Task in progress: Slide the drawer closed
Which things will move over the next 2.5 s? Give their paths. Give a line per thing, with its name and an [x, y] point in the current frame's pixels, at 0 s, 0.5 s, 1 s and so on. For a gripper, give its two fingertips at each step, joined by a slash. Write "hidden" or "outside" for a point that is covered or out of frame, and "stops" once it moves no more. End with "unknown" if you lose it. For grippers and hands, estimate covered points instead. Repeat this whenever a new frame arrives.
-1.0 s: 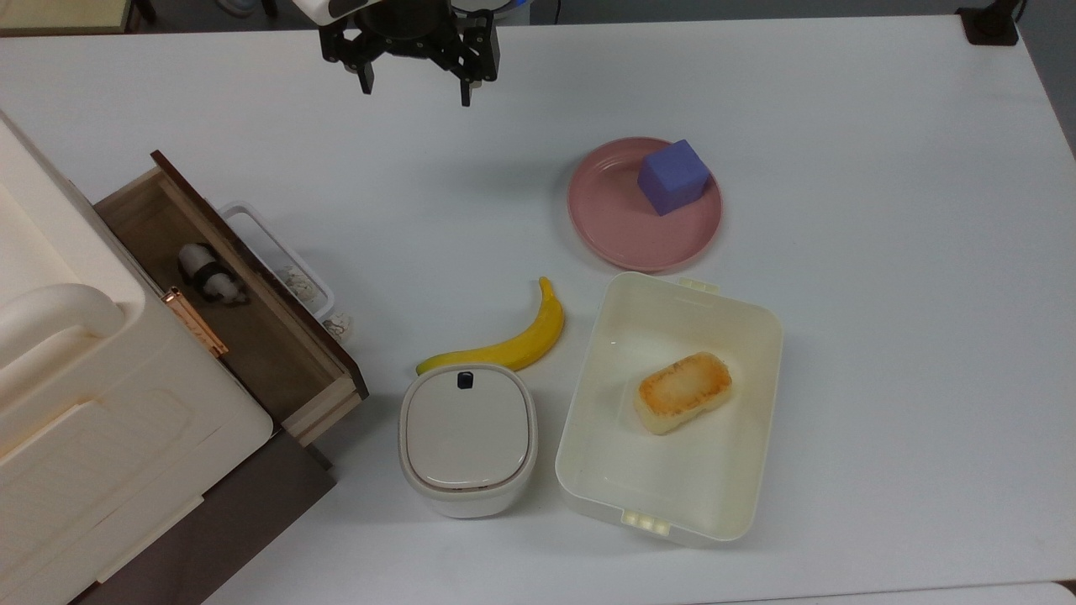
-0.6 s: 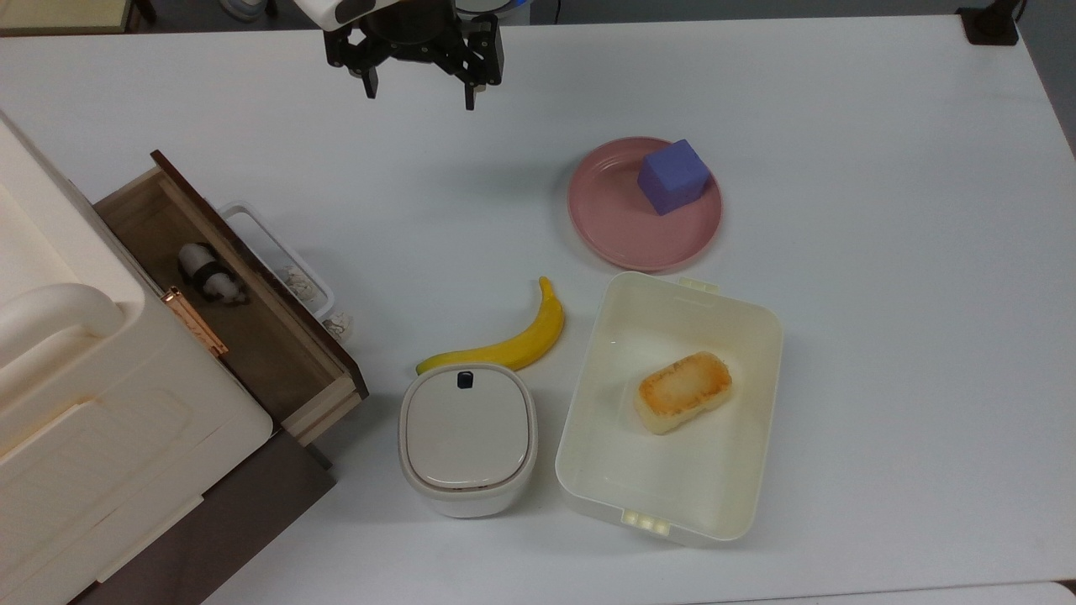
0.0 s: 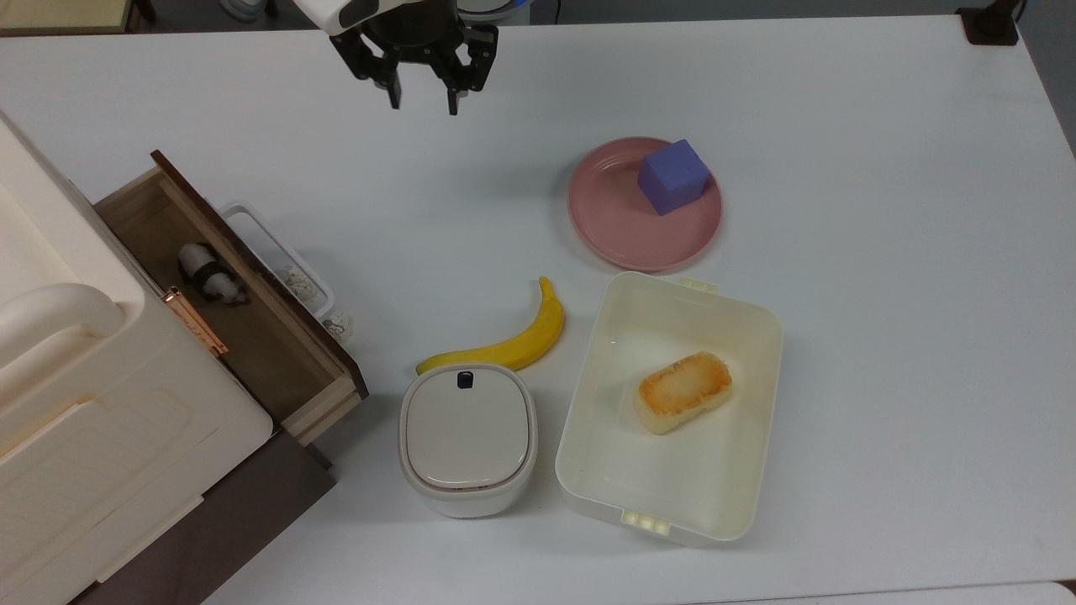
brown wooden drawer with white handle: [225, 309] [225, 309] [225, 309] [193, 331] [160, 353] [153, 358]
gripper: [397, 103]/[454, 107] [422, 156]/[423, 156] [362, 251]/[362, 252] [294, 302]/[294, 302] [241, 329]/[242, 329] [316, 277]/[326, 282]

